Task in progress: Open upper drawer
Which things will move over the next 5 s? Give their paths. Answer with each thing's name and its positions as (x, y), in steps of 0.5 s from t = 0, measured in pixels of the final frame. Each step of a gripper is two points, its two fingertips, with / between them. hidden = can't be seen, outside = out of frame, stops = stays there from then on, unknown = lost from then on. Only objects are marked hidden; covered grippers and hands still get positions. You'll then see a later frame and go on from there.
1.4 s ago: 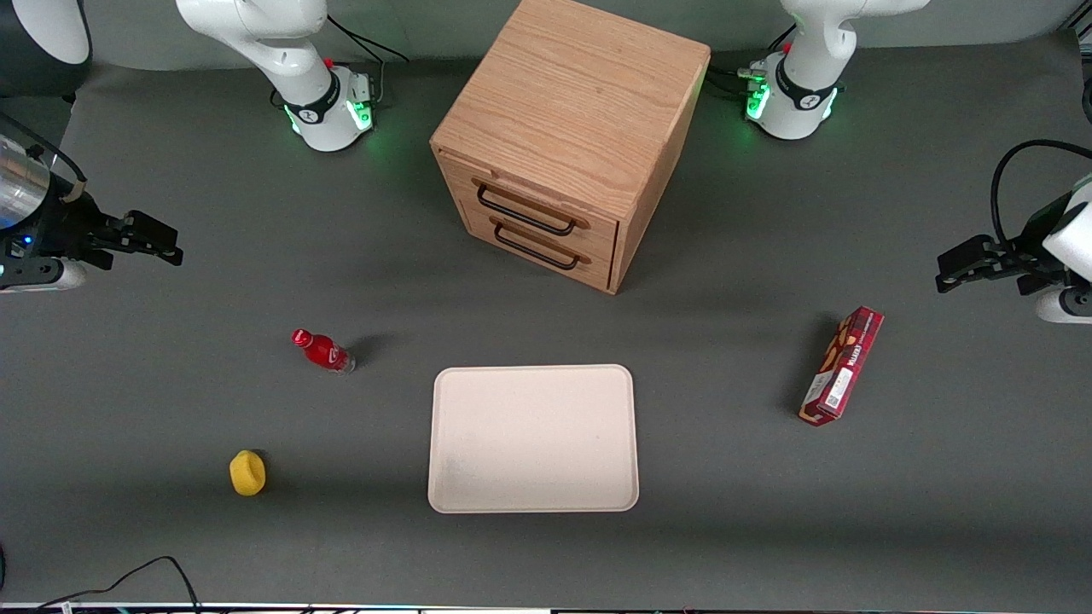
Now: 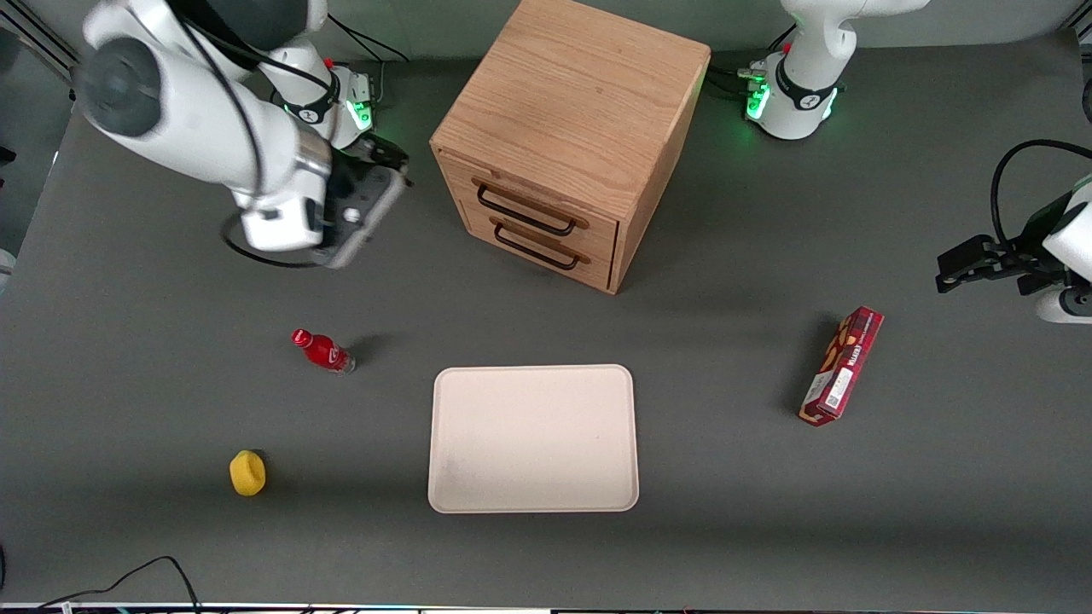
wooden drawer with black handle: (567, 145) (567, 145) (567, 145) (556, 163) (538, 195) (520, 227) (504, 256) (495, 271) stops
left gripper: (406, 167)/(396, 150) (457, 185)/(449, 172) (508, 202)/(502, 195) (520, 228)/(515, 223) (501, 262)/(496, 257) (482, 295)/(477, 290) (448, 330)/(441, 321) (420, 345)/(412, 335) (364, 315)/(356, 301) (275, 252)/(270, 232) (227, 218)/(224, 194)

